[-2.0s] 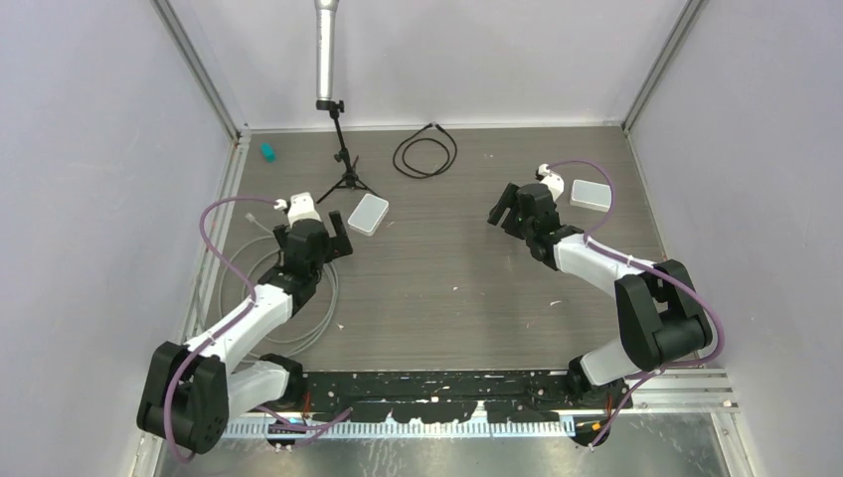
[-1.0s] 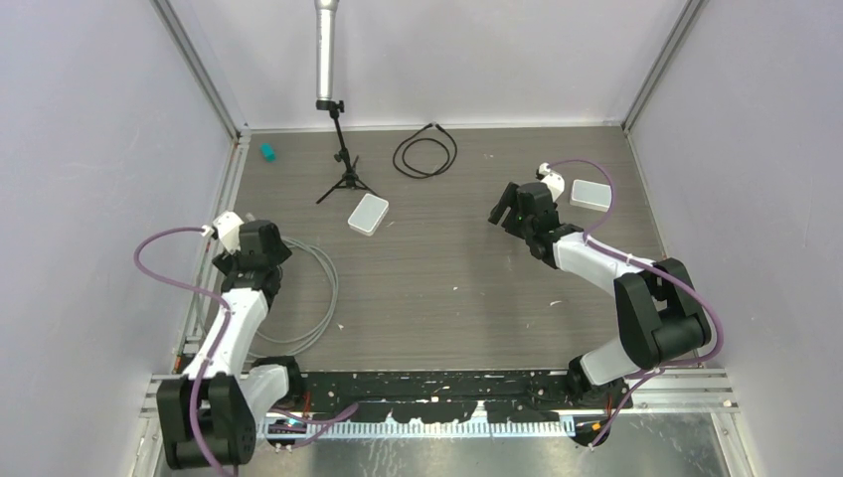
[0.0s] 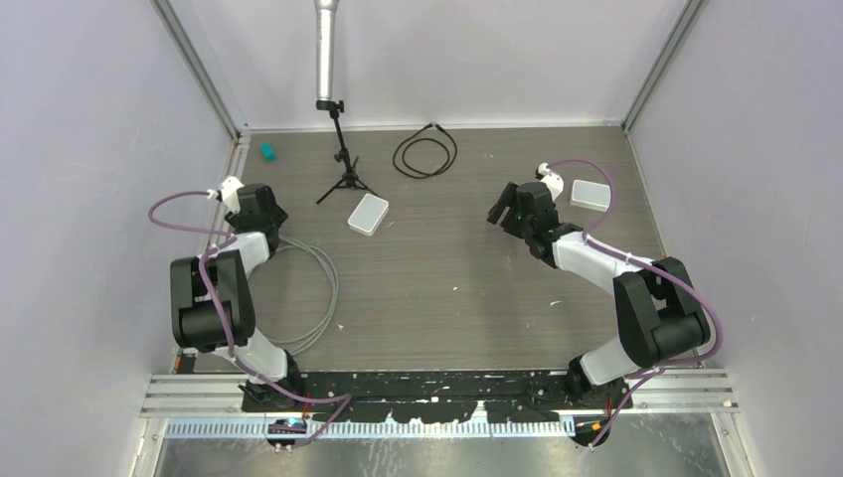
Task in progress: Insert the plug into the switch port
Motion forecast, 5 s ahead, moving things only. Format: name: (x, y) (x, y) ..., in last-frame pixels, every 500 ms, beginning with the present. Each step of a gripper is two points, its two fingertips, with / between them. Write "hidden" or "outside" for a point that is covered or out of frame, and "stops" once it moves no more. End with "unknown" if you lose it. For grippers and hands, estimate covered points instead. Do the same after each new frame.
grey coiled network cable: (277, 295) (278, 296) (286, 299) (303, 303) (307, 303) (311, 302) (315, 300) (316, 300) (317, 300) (323, 305) (327, 303)
robot's left gripper: (257, 226)/(272, 212) (265, 222)/(270, 218) (303, 223)/(304, 223) (337, 229)/(338, 228) (351, 228)/(352, 227) (356, 224)/(357, 224) (367, 224)/(368, 224) (369, 224)/(370, 224) (364, 227)/(365, 227) (365, 276)/(366, 275) (373, 278)/(374, 277)
robot's right gripper: (493, 212)/(517, 224) (492, 212)/(516, 223) (486, 210)/(509, 221) (455, 209)/(478, 216) (419, 213)/(430, 213) (378, 249)/(390, 248) (373, 250)/(382, 248) (366, 254)/(372, 253) (374, 253)/(375, 253) stops

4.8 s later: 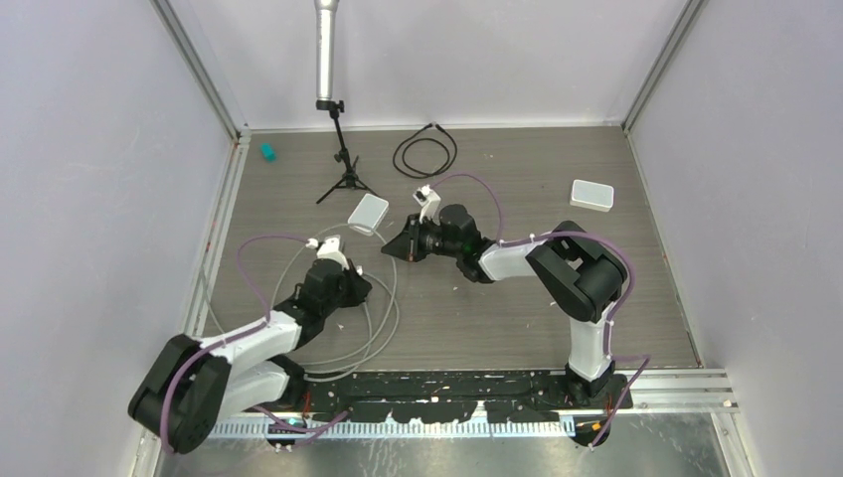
grey coiled network cable: (325, 304) (329, 300) (331, 298) (330, 298) (335, 293) (339, 288) (338, 286) (336, 283) stops
robot's left gripper: (367, 284)/(368, 284) (382, 262)/(383, 262) (385, 249)/(387, 249) (371, 271)/(372, 271) (385, 252)/(386, 252) (401, 235)/(403, 235) (399, 224)/(401, 225) (396, 221)/(397, 221) (397, 213)/(398, 214) (392, 211)/(393, 212) (385, 207)/(386, 208)
robot's right gripper: (385, 248)/(385, 248) (381, 251)/(381, 251) (389, 243)/(389, 243) (398, 239)/(399, 239) (391, 240)/(391, 240) (393, 238)/(393, 238) (394, 236)/(396, 235) (414, 227)/(425, 225) (400, 230)/(410, 228) (389, 236)/(397, 233) (385, 242)/(392, 238)

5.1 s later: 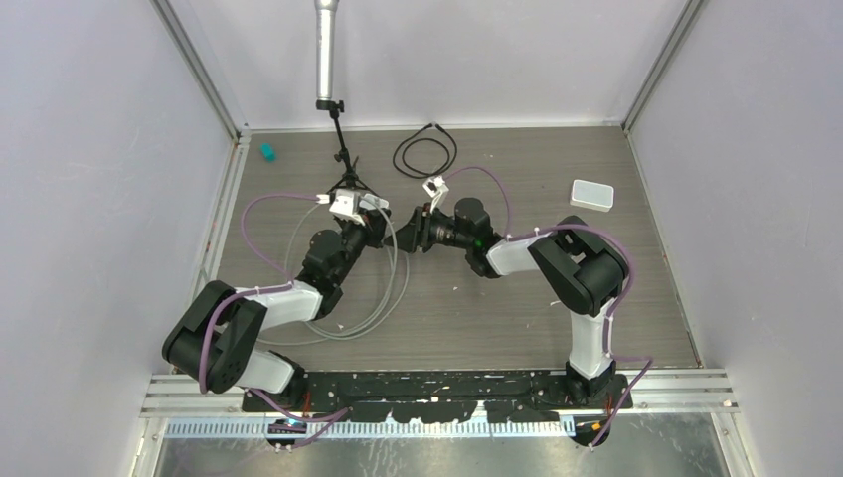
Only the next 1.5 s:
robot's left gripper: (386, 208)/(388, 209) (386, 211)/(399, 214) (348, 210)/(370, 207) (343, 212)/(366, 208)
robot's right gripper: (384, 242)/(391, 238) (385, 241)/(385, 241) (417, 224)/(417, 224) (418, 233)/(418, 233)

